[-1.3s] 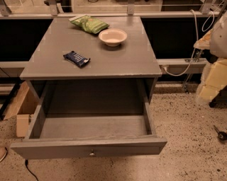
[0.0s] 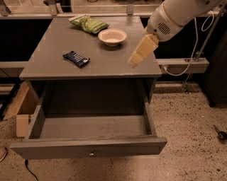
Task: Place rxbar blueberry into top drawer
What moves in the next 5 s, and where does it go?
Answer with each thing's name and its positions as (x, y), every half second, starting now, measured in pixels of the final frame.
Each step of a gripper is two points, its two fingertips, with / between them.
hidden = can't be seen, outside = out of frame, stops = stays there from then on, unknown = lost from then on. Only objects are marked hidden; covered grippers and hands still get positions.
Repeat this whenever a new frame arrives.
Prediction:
robot gripper with yellow fingers: (131, 65)/(145, 33) (121, 64)/(137, 33) (97, 63)/(116, 35) (79, 63)/(99, 37) (70, 64)/(92, 41) (70, 66)/(91, 45) (69, 67)/(89, 47) (68, 68)/(88, 48) (70, 66)/(84, 51) (74, 64)/(81, 54) (77, 62)/(81, 54)

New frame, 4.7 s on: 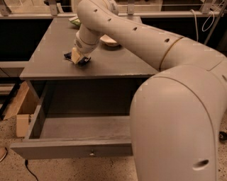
dark blue rxbar blueberry snack bar: (77, 58) (79, 57) (77, 59) (83, 65) (87, 77) (91, 92) (94, 102) (97, 108) (99, 110) (100, 111) (100, 112)
robot gripper with yellow fingers: (75, 63)/(80, 55) (77, 62)/(81, 54) (76, 64)/(80, 57) (82, 70)/(86, 62) (87, 82)/(91, 74) (91, 97)/(95, 88) (94, 106)/(98, 98) (96, 112)/(100, 105) (98, 114)/(101, 107) (98, 113)/(103, 106) (99, 115)/(107, 104)

